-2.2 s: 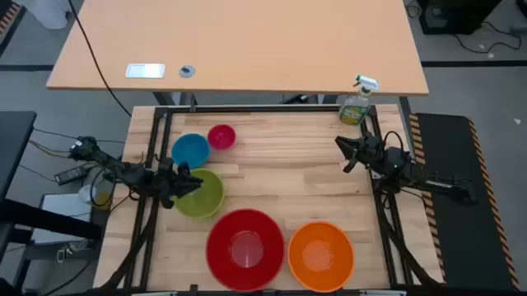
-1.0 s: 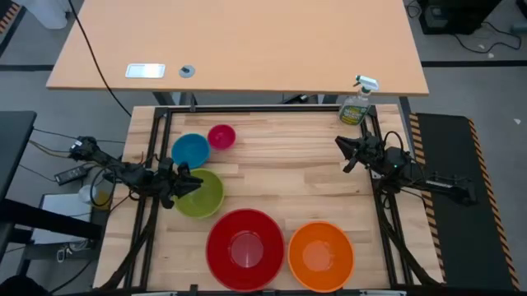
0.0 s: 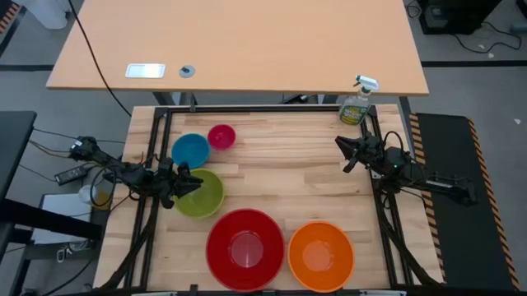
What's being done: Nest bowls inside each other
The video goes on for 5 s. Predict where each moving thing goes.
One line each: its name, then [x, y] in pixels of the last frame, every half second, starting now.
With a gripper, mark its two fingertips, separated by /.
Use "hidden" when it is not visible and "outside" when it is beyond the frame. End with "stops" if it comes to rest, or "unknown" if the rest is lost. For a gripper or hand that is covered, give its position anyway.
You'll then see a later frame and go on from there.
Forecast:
robot's left gripper: [202, 182]/[200, 186] [202, 182]/[200, 186] [201, 178]/[199, 182] [200, 176]/[199, 181] [200, 167]/[200, 173] [210, 154]/[214, 165] [213, 155]/[217, 168] stops
robot's right gripper: [336, 139]/[338, 137] [336, 139]/[338, 137] [336, 139]/[338, 137] [339, 142]/[339, 140] [323, 158]/[323, 157] [328, 205]/[329, 203] [329, 232]/[333, 223] [330, 230]/[333, 222] [326, 232]/[328, 228] [330, 231]/[330, 231] [342, 230]/[342, 229]

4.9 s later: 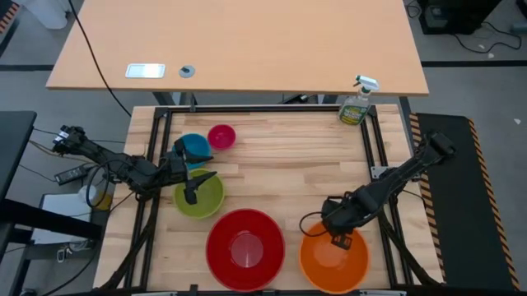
orange bowl: [333, 257] [318, 257] [271, 252] [246, 248] [252, 250] stops
green bowl: [198, 193] [198, 193] [198, 193] [198, 193] [198, 193] [198, 193] [198, 193] [199, 191] [208, 198] [224, 213] [241, 228]
robot's left gripper: [213, 158]/[217, 171] [213, 158]/[217, 171] [210, 172]/[211, 186] [211, 181]/[211, 195] [211, 181]/[211, 195] [213, 180]/[215, 192] [205, 204]/[205, 215] [199, 208]/[200, 218] [196, 210]/[196, 211] [204, 218]/[204, 218] [233, 255]/[233, 255]
robot's right gripper: [341, 228]/[341, 228] [326, 231]/[326, 231] [283, 222]/[283, 222] [255, 217]/[255, 216] [256, 223]/[256, 218] [275, 207]/[276, 197] [304, 200]/[307, 191] [306, 201]/[309, 193] [302, 204]/[305, 196] [303, 205]/[306, 197] [305, 200]/[308, 192]

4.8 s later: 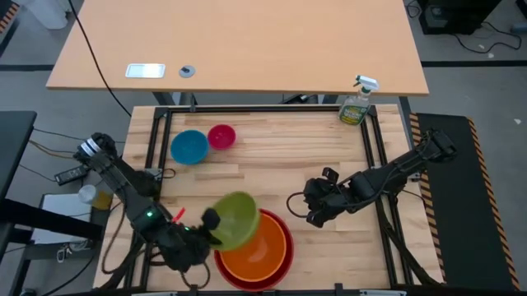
green bowl: [233, 221] [253, 239] [256, 241] stops
blue bowl: [189, 147] [189, 147] [189, 147] [189, 147] [188, 145] [186, 143] [186, 141] [200, 149] [242, 204] [251, 232] [253, 242]
robot's left gripper: [222, 244]/[222, 244] [237, 257]/[237, 258] [244, 252]/[236, 262] [216, 203]/[213, 214] [200, 160]/[204, 168] [196, 151]/[200, 160] [192, 154]/[193, 156] [206, 161]/[206, 162] [235, 228]/[235, 229] [239, 248]/[238, 248] [241, 244]/[233, 251]

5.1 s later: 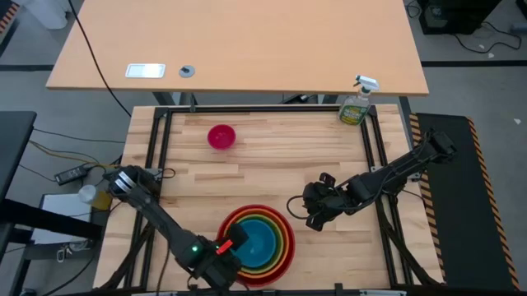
small pink bowl: [221, 137] [221, 137] [221, 137] [221, 137] [221, 137] hidden [235, 170] [248, 210] [252, 228] [254, 238] [254, 242]
robot's left gripper: [239, 241]/[232, 250] [231, 197]/[227, 207] [218, 155]/[217, 164] [221, 143]/[221, 152] [218, 144]/[217, 153] [216, 150]/[215, 150] [229, 171]/[229, 171] [244, 222]/[244, 223] [245, 242]/[244, 243] [251, 240]/[242, 249] [243, 235]/[237, 245]

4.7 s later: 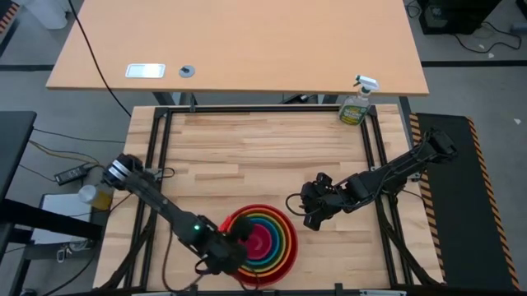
robot's left gripper: [249, 240]/[241, 251] [239, 226]/[234, 236] [225, 191]/[224, 201] [215, 178]/[215, 188] [209, 176]/[209, 185] [207, 178]/[207, 187] [203, 188]/[201, 198] stops
robot's right gripper: [301, 206]/[303, 198] [308, 201]/[310, 193] [320, 184]/[321, 178] [325, 172]/[326, 168] [325, 164]/[326, 160] [327, 156]/[328, 152] stops

